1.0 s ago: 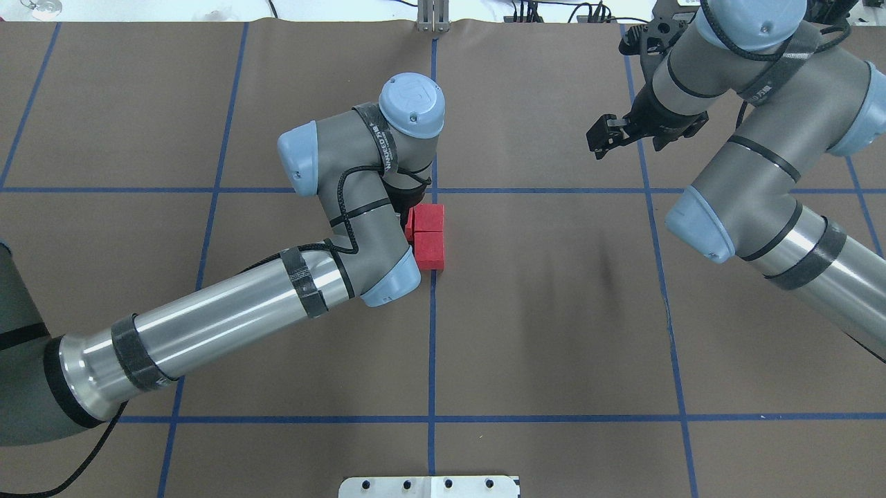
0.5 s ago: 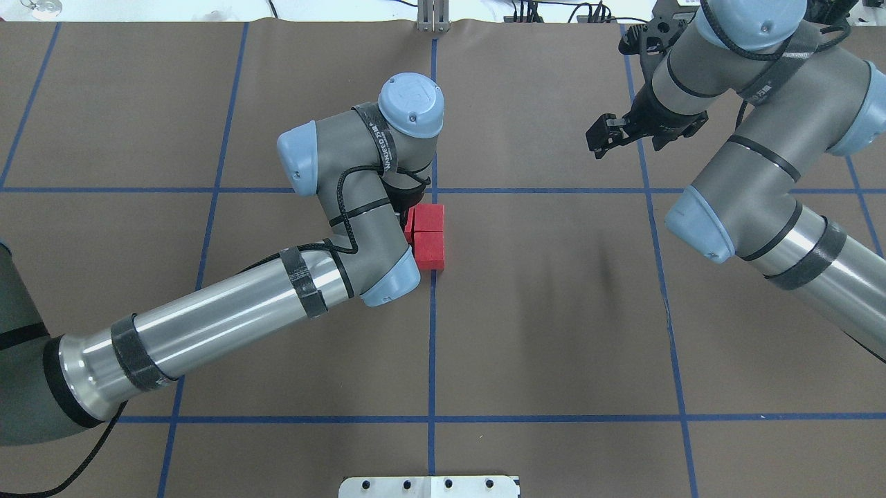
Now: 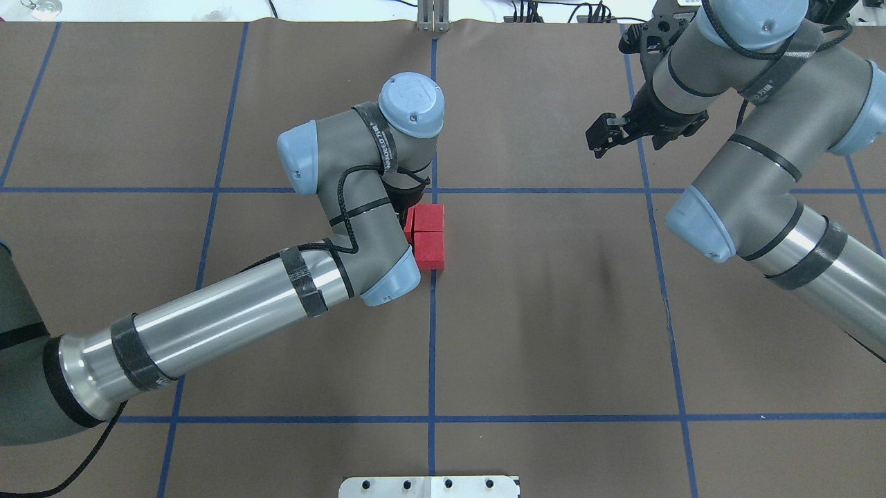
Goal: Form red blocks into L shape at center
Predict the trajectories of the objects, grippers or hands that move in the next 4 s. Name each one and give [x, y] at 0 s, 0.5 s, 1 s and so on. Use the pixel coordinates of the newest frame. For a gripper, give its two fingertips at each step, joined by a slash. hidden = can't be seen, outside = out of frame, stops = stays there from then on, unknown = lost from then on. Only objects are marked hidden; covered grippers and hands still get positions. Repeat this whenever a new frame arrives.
robot's left gripper: [391, 242]/[396, 205] [363, 237]/[367, 193] [302, 188]/[318, 146] [211, 143]/[253, 113] [55, 96]/[118, 87] outside outside outside outside
robot's right gripper: [599, 152]/[653, 144] [601, 146]/[655, 138] [608, 133]/[664, 125] [647, 124]/[704, 117] [731, 99]/[789, 93] [832, 87]/outside outside outside outside

